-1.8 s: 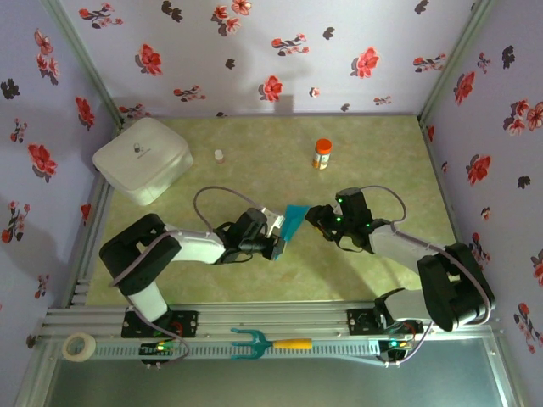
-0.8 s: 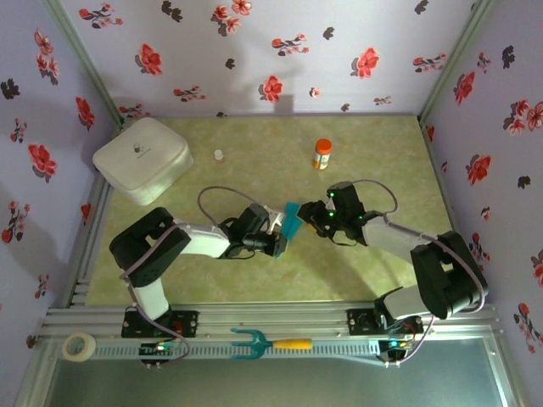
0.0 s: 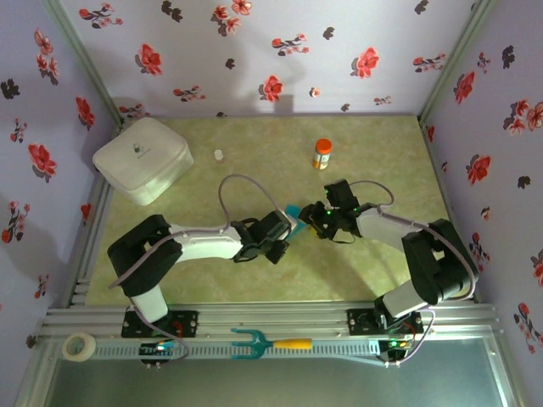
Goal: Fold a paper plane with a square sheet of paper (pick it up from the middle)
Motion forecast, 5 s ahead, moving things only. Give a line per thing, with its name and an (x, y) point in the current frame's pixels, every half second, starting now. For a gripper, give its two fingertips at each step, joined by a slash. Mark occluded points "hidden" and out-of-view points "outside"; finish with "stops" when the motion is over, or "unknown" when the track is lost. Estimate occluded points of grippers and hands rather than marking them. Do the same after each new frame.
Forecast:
robot's left gripper: (280, 245)/(282, 247) (280, 244)/(283, 248) (277, 242)/(283, 248) (277, 242)/(281, 245) (279, 243)/(279, 244) (284, 246)/(284, 246) (289, 243)/(290, 244) (292, 243)/(292, 243) (292, 241)/(293, 241) (282, 246)/(283, 246) (281, 245)/(282, 247)
robot's right gripper: (301, 219)/(309, 228) (300, 222)/(302, 224) (299, 221)/(299, 221) (299, 220)/(299, 221) (298, 219)/(301, 222) (312, 211)/(319, 219) (310, 213)/(317, 221) (305, 218)/(309, 223) (303, 210)/(312, 219) (304, 219)/(312, 227) (301, 221)/(303, 223)

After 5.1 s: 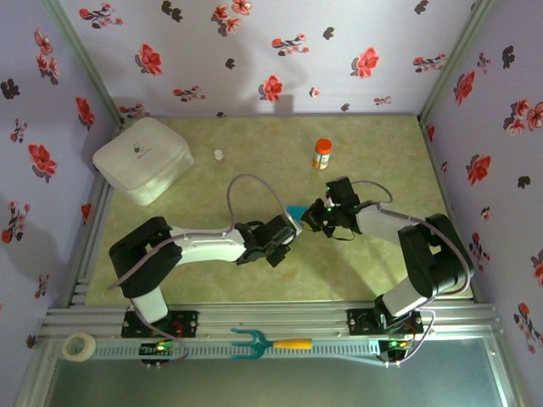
robot's left gripper: (279, 244)/(282, 247) (276, 243)/(280, 246) (277, 243)/(279, 246) (279, 244)/(279, 245) (284, 247)/(285, 247) (287, 248)/(287, 249) (290, 248)/(290, 249) stops
robot's right gripper: (302, 221)/(302, 222) (300, 221)/(301, 222) (300, 221)/(301, 221) (299, 220)/(302, 223) (305, 219)/(313, 227) (310, 218)/(318, 226) (314, 224)/(319, 229) (303, 226)/(304, 227) (296, 222)/(297, 223) stops

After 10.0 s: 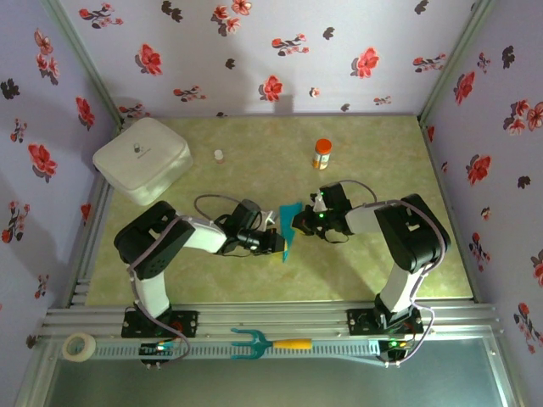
robot's left gripper: (287, 250)/(288, 250) (287, 252)/(288, 252) (286, 256)/(286, 256) (285, 259)/(287, 259) (281, 264)/(285, 264) (296, 240)/(296, 240) (297, 241)/(297, 241) (291, 247)/(292, 247) (286, 256)/(286, 256) (283, 255)/(283, 255) (294, 251)/(294, 251)

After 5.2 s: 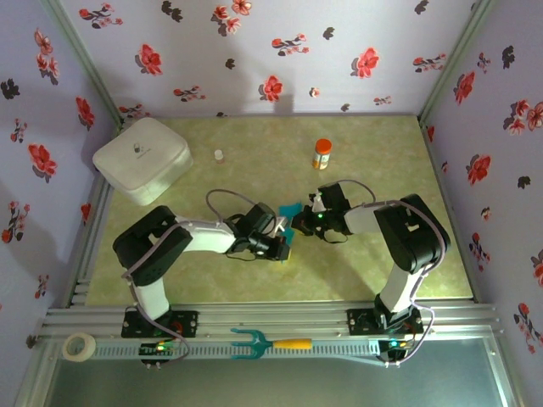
robot's left gripper: (289, 257)/(290, 257) (285, 266)/(285, 266) (292, 234)/(293, 234) (291, 241)/(291, 240) (284, 250)/(285, 250) stops
robot's right gripper: (292, 227)/(292, 227) (292, 227)/(292, 227) (291, 227)/(292, 227) (291, 227)/(292, 227) (297, 217)/(298, 218) (289, 234)/(289, 234) (285, 235)/(285, 235) (291, 227)/(291, 227) (301, 215)/(301, 215) (310, 204)/(310, 204) (286, 217)/(286, 217)

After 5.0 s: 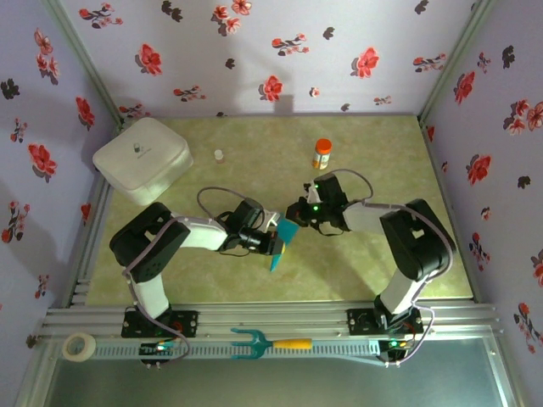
robot's left gripper: (284, 251)/(284, 251) (284, 251)/(284, 251) (284, 250)/(284, 250) (282, 250)/(282, 250) (293, 237)/(293, 237) (289, 246)/(289, 246) (271, 266)/(272, 267) (264, 243)/(267, 243) (269, 237)/(275, 236) (270, 241)/(275, 240) (272, 243)/(277, 242)
robot's right gripper: (286, 216)/(286, 216) (295, 217)/(295, 218) (294, 205)/(294, 205) (293, 227)/(293, 227) (293, 226)/(294, 226) (293, 226)/(293, 226) (293, 226)/(293, 226) (292, 218)/(296, 221) (297, 231)/(302, 234) (294, 236)/(298, 238) (292, 242)/(294, 244)

